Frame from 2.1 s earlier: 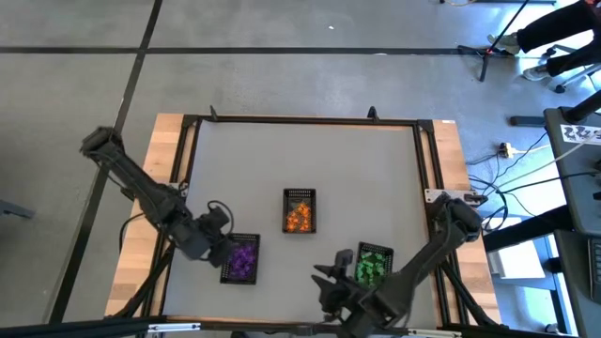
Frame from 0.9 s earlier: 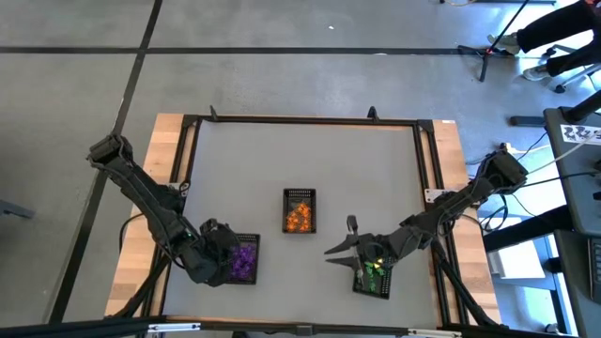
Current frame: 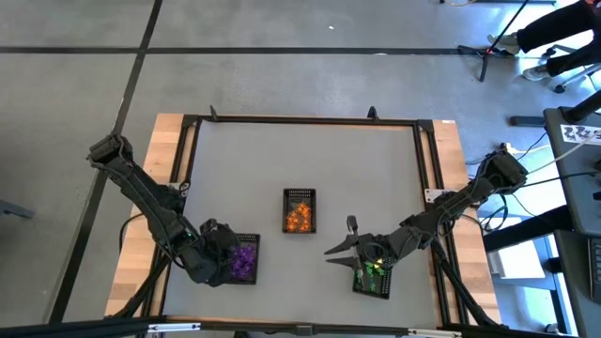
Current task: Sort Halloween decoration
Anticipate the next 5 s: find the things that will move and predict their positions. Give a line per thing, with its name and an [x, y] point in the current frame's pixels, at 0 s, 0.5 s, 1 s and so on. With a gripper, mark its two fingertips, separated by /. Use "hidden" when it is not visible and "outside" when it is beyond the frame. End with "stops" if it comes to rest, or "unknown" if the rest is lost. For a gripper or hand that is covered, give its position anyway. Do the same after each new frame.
robot's left gripper: [234, 255]/[234, 255] [233, 257]/[233, 257] [232, 256]/[233, 258] [244, 237]/[247, 248] [258, 241]/[259, 254] [258, 242]/[259, 255] [262, 245]/[261, 258] [272, 239]/[267, 253] [263, 204]/[258, 218] [271, 175]/[266, 188] [250, 150]/[246, 163]
robot's right gripper: [326, 261]/[325, 255] [326, 261]/[325, 255] [326, 261]/[325, 255] [326, 261]/[325, 255] [326, 261]/[325, 255] [326, 261]/[325, 255] [326, 261]/[325, 255] [327, 260]/[326, 254] [349, 243]/[348, 236] [336, 207]/[335, 202] [352, 181]/[352, 176]

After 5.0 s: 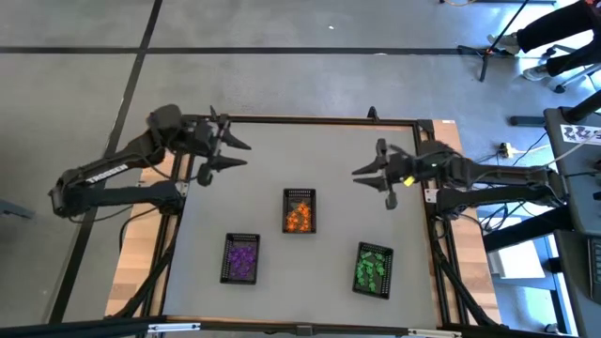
robot's left gripper: [250, 150]/[246, 163] [225, 163]/[220, 177] [206, 178]/[199, 191] [199, 180]/[193, 194] [199, 183]/[193, 196] [204, 185]/[197, 197] [210, 188]/[203, 200] [208, 195]/[200, 207] [212, 208]/[203, 220] [208, 217]/[198, 227] [216, 215]/[207, 226]
robot's right gripper: [352, 181]/[352, 176] [378, 180]/[377, 174] [396, 182]/[396, 176] [407, 185]/[407, 179] [419, 186]/[418, 180] [407, 190]/[406, 184] [402, 191]/[401, 186] [393, 193]/[392, 188] [393, 195]/[392, 190] [392, 201]/[390, 195] [383, 193]/[383, 188]

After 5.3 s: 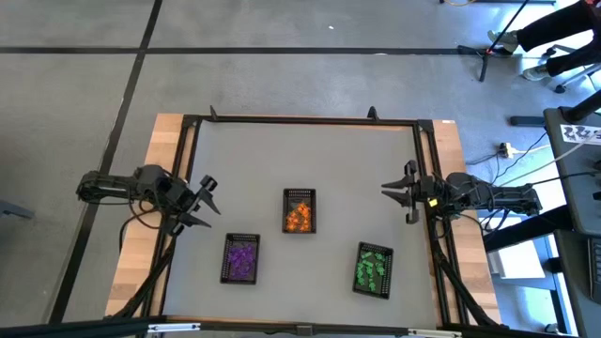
robot's left gripper: [218, 215]/[210, 226] [222, 215]/[214, 226] [227, 211]/[220, 222] [225, 212]/[217, 223] [223, 214]/[216, 225] [223, 213]/[215, 224] [223, 213]/[215, 224] [223, 213]/[215, 224] [228, 200]/[222, 212] stops

